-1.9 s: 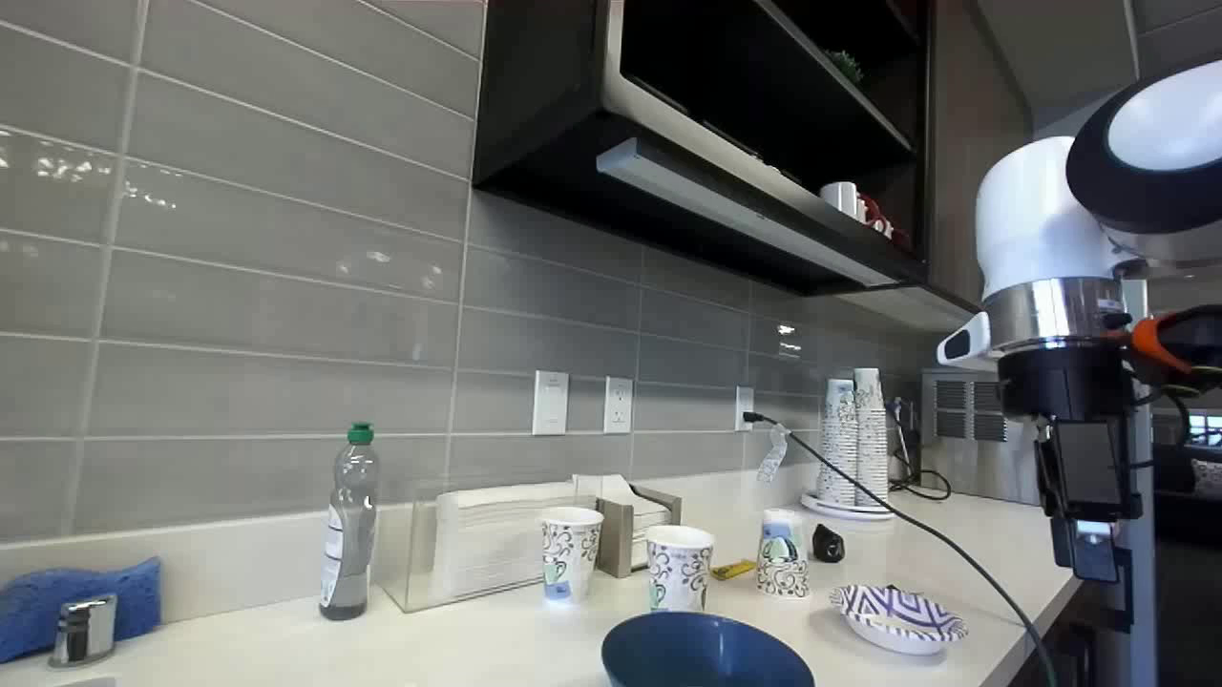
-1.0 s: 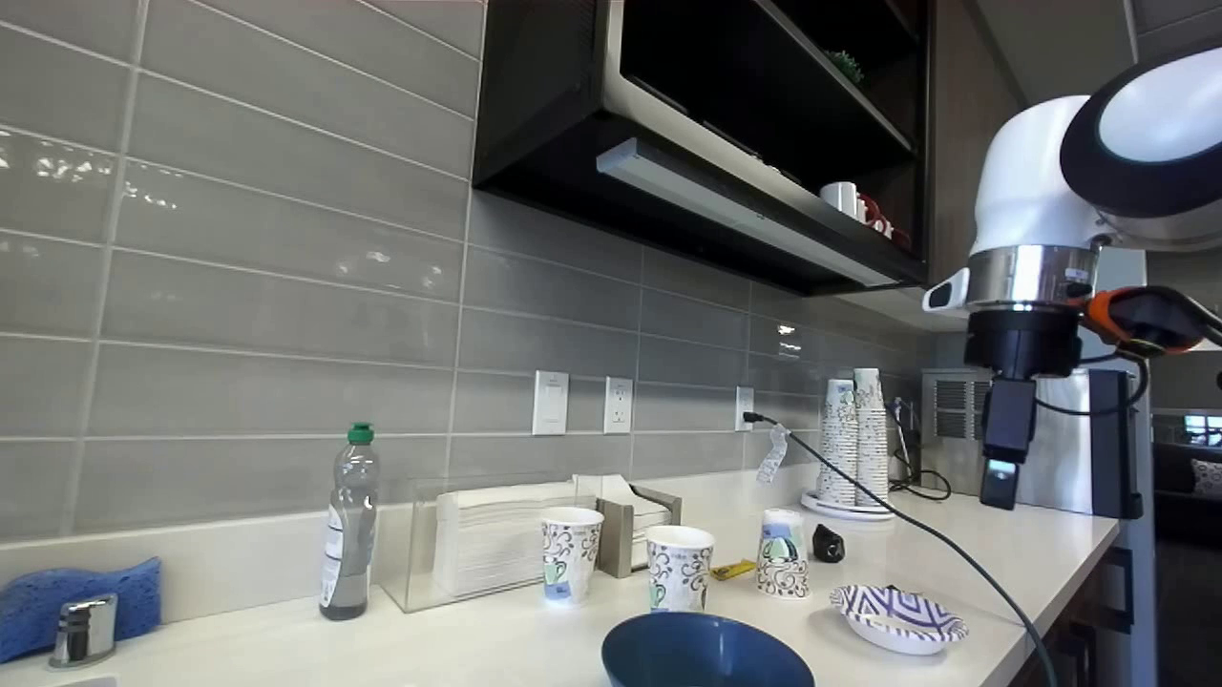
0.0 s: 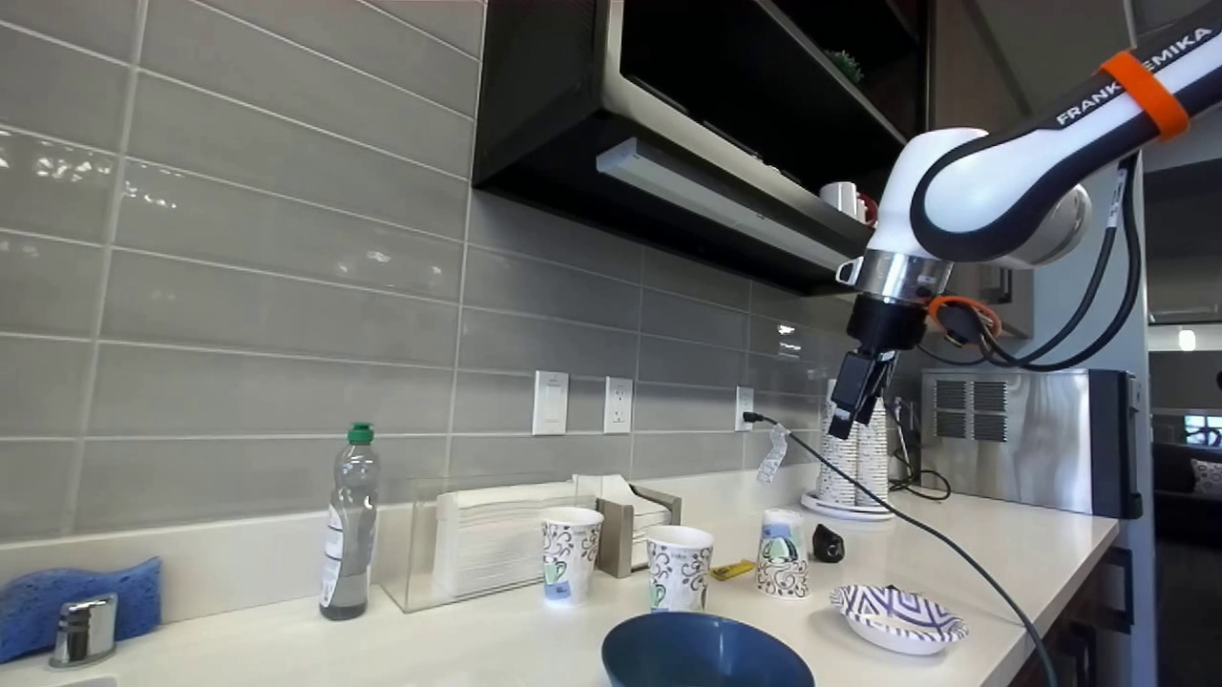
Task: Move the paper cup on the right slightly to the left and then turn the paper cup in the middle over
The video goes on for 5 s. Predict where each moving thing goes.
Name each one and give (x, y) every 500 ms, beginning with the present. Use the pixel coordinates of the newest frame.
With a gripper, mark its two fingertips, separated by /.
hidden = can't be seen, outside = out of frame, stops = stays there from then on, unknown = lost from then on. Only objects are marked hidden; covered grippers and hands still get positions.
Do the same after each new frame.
gripper: (859, 421)/(838, 436) (861, 419)/(840, 433) (859, 430)/(836, 444) (842, 454)/(820, 468) (814, 471)/(792, 484) (806, 477)/(786, 491) (812, 495)/(790, 508) (804, 504)/(779, 517) (802, 503)/(776, 515) (798, 510)/(773, 522) (791, 517)/(773, 526)

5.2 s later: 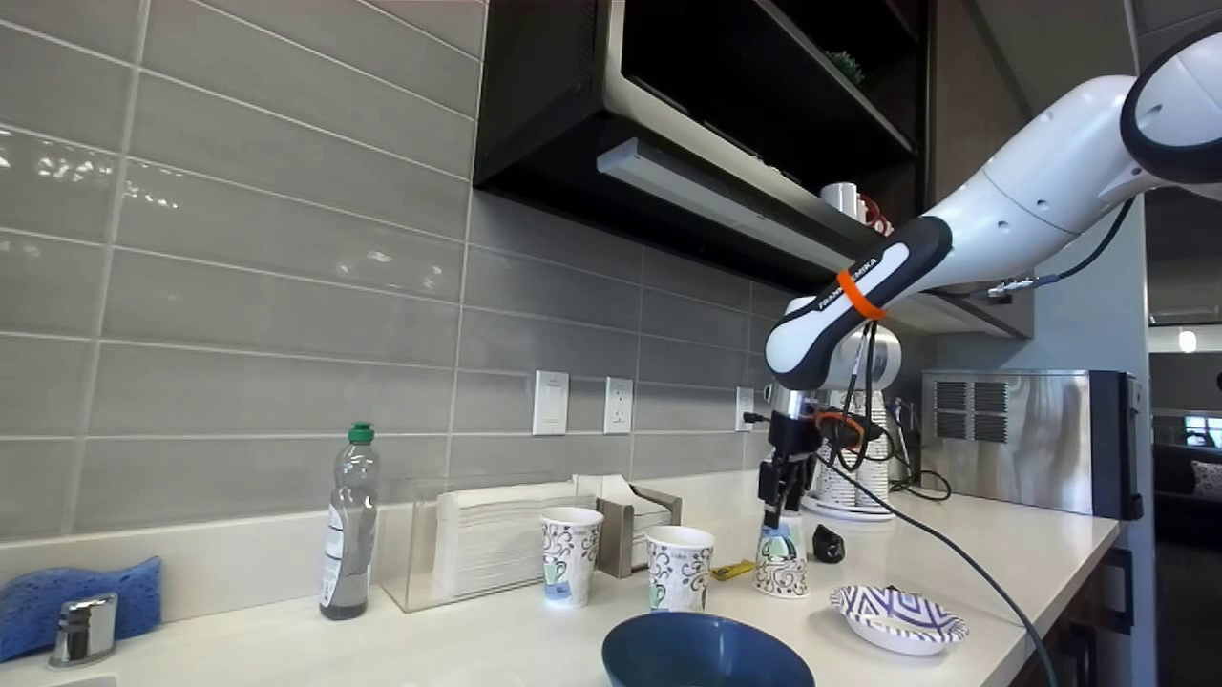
gripper: (790, 517)/(773, 525) (776, 513)/(758, 521) (772, 515)/(752, 522) (780, 517)/(756, 524) (783, 505)/(748, 515) (787, 482)/(748, 491) (769, 499)/(726, 506) (770, 503)/(727, 512) (756, 514)/(710, 520) (746, 535)/(692, 538) (768, 545)/(713, 552)

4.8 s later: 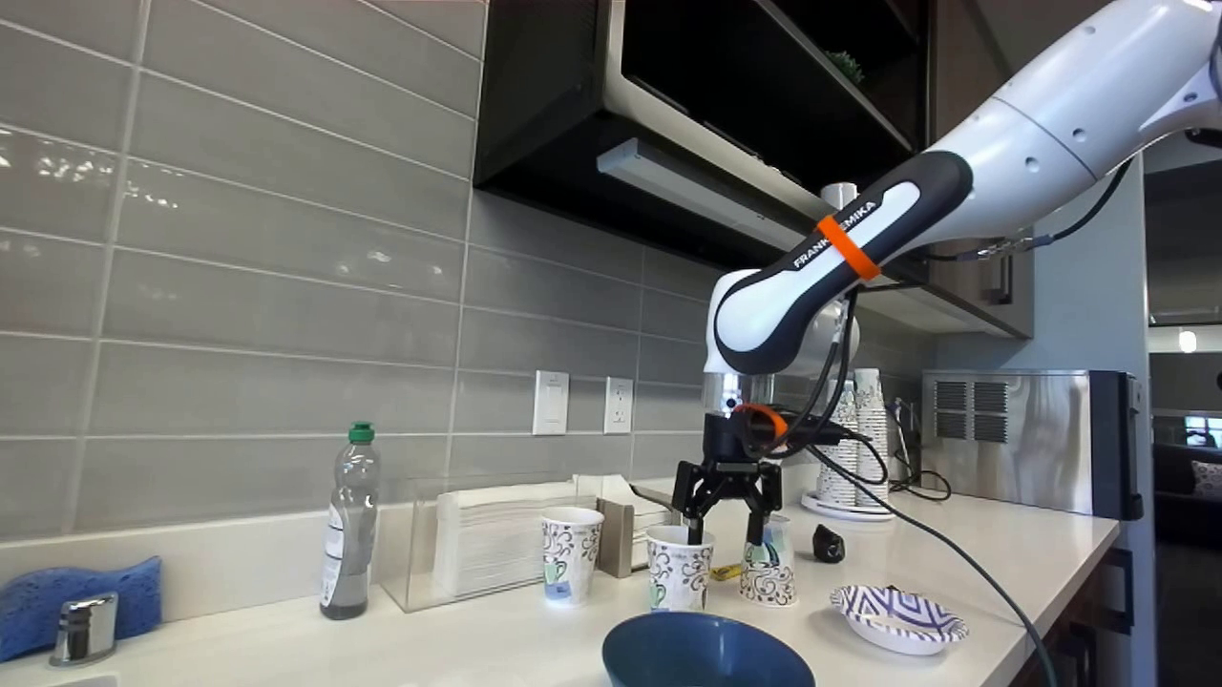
patterned paper cup: (678, 571) (697, 572) (721, 583) (744, 601) stops
gripper: (753, 543)/(698, 548) (784, 546)/(728, 557) (815, 542)/(760, 561) (856, 533)/(801, 558) (835, 516)/(787, 541) (774, 510)/(744, 536) (774, 512)/(744, 538) (759, 546)/(749, 574) (733, 543)/(732, 571) (719, 553)/(720, 580) (710, 564)/(711, 591)

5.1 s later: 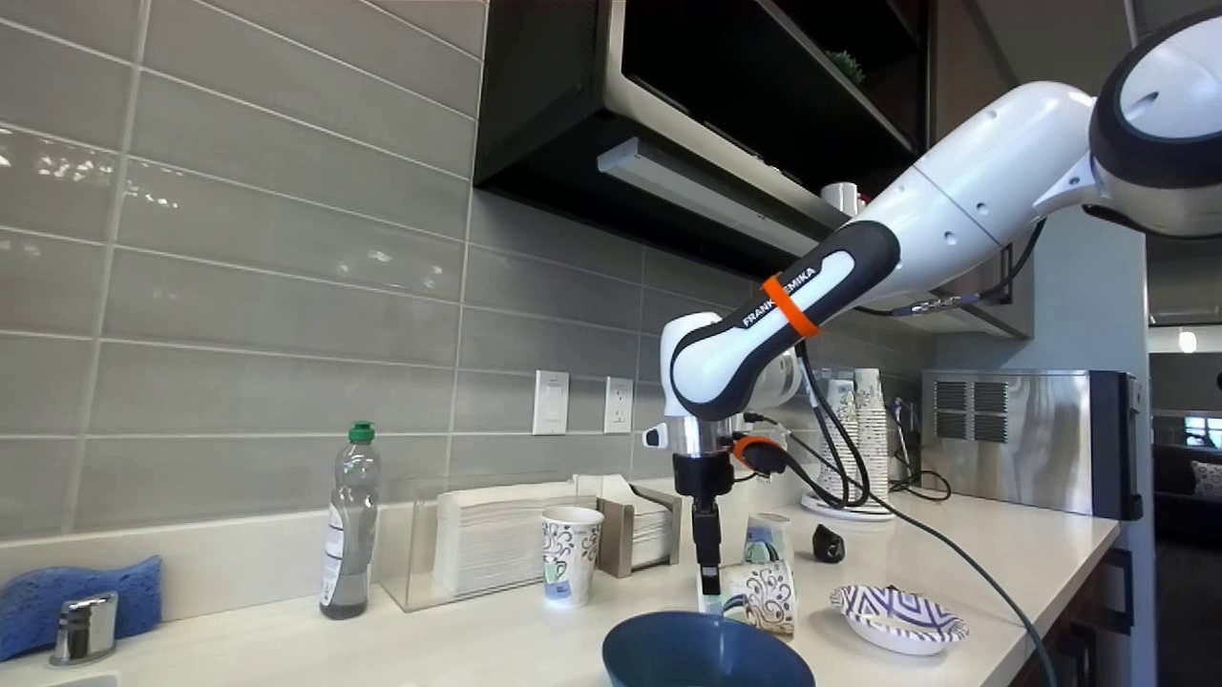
patterned paper cup: (747, 597) (747, 597) (747, 597) (743, 591) (727, 567) (715, 539) (716, 543) (718, 541) (715, 530) (720, 537) (721, 548)
gripper: (711, 565)/(712, 592) (713, 572)/(713, 597) (711, 586)/(711, 606) (708, 587)/(708, 602) (686, 555)/(681, 568) (684, 518)/(671, 526) (691, 514)/(671, 520) (696, 502)/(671, 509) (698, 487)/(672, 492) (703, 500)/(678, 504) (704, 501)/(678, 504)

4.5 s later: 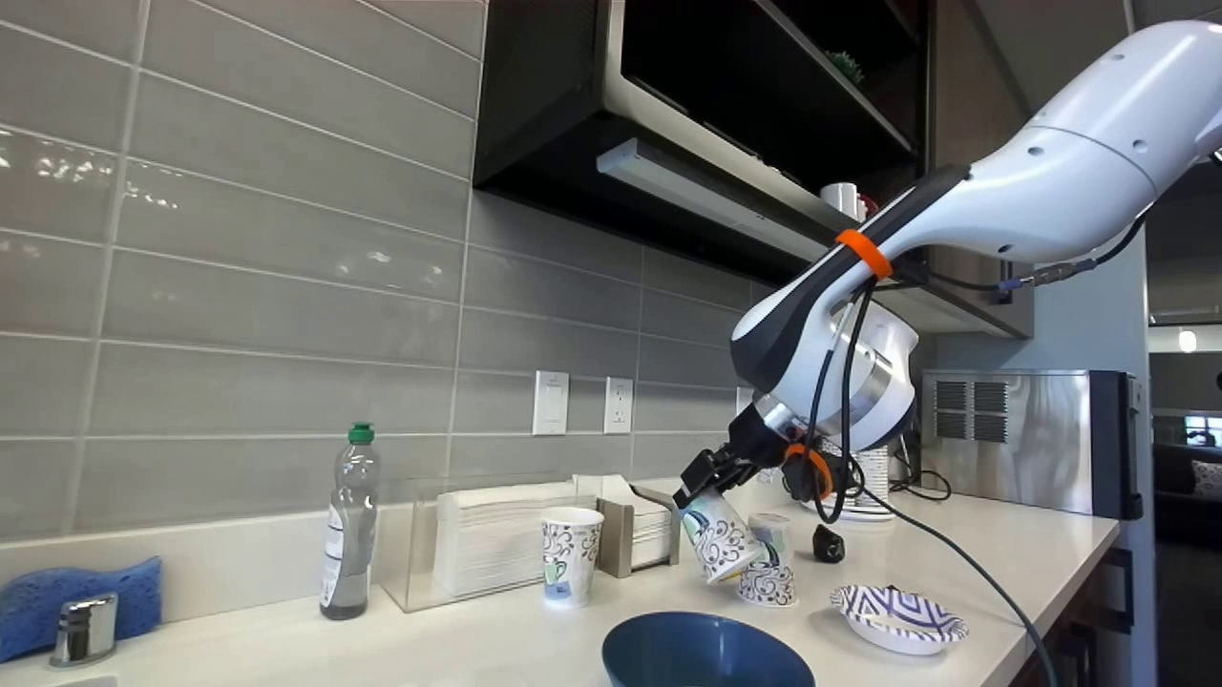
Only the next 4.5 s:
patterned paper cup: (720, 536) (721, 547) (723, 558) (729, 570) (744, 580) stops
gripper: (703, 499)/(679, 504) (704, 500)/(678, 504) (720, 521)/(695, 526) (713, 527)/(688, 531) (723, 510)/(690, 516) (730, 498)/(697, 508) (734, 495)/(699, 510) (735, 473)/(695, 481) (765, 434)/(723, 436) (824, 389)/(782, 387)

